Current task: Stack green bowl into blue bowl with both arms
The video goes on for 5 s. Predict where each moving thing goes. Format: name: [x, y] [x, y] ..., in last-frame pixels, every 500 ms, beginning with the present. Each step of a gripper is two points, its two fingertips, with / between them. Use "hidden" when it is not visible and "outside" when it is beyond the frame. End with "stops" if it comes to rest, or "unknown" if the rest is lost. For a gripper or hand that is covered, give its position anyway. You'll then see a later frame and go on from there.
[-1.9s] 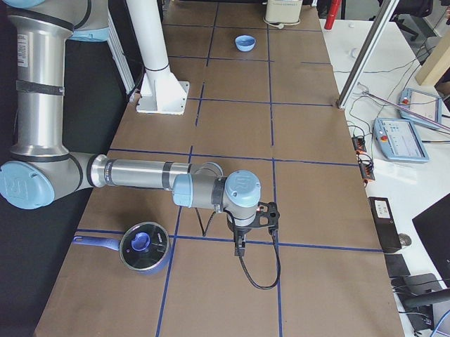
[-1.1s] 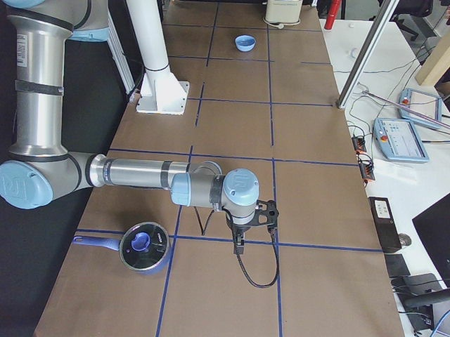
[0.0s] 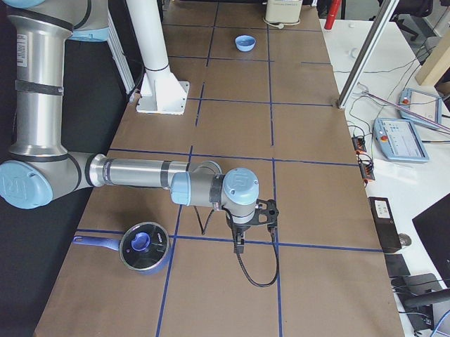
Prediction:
blue bowl: [245, 43] [245, 43] [245, 43] [247, 44] [252, 46] [257, 47] [251, 65] [242, 84] [238, 94] stops
robot's left gripper: [250, 1]/[250, 6] [251, 18]/[253, 22] [247, 36]/[249, 40] [244, 43]/[246, 46] [246, 46]/[246, 46] [255, 51]/[255, 51] [251, 74]/[252, 74] [238, 89]/[238, 89] [235, 89]/[236, 91] [241, 67]/[247, 73] [243, 42]/[246, 47]
robot's right gripper: [241, 220]/[240, 246] [242, 217]/[242, 243] [242, 216]/[243, 242] [242, 216]/[243, 241] [243, 214]/[243, 240] [248, 207]/[249, 233] [247, 208]/[247, 233] [247, 207]/[247, 233] [247, 204]/[248, 230] [249, 198]/[250, 223] [245, 190]/[244, 212]

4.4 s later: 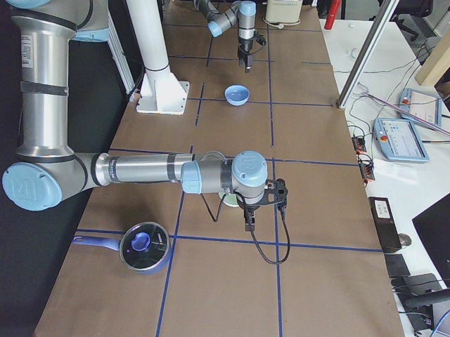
green bowl: [231, 196] [233, 193] [235, 191] [237, 186] [245, 169] [253, 153] [258, 131] [260, 100] [250, 90] [240, 85] [239, 87]
robot's left gripper: [240, 71]/[246, 77] [243, 44]/[247, 50] [243, 35]/[246, 41] [243, 35]/[246, 41] [243, 35]/[246, 41] [242, 36]/[245, 42] [243, 36]/[246, 43] [249, 37]/[251, 44] [253, 25]/[253, 33] stops
robot's right gripper: [249, 200]/[249, 225] [246, 190]/[245, 213] [239, 195]/[237, 216] [234, 198]/[233, 218] [236, 200]/[235, 209] [241, 191]/[241, 192] [256, 148]/[256, 149] [257, 117]/[257, 117] [248, 94]/[248, 94] [238, 95]/[237, 95] [235, 94]/[235, 96]

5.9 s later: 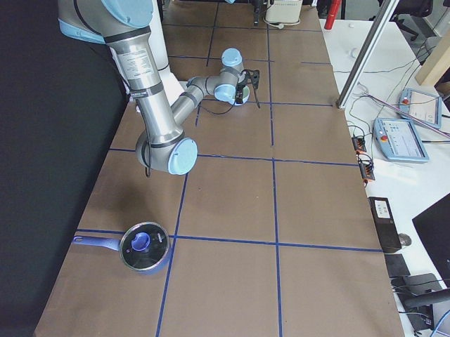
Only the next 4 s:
robot's left gripper: [257, 18]/[255, 27] [257, 9]/[255, 16] [255, 3]/[252, 7] [252, 0]/[251, 5] stops
robot's right gripper: [248, 94]/[246, 109] [254, 117]/[257, 132] [256, 153]/[263, 171] [251, 177]/[257, 198] [249, 196]/[252, 218] [243, 219]/[246, 244] [240, 219]/[241, 245] stops

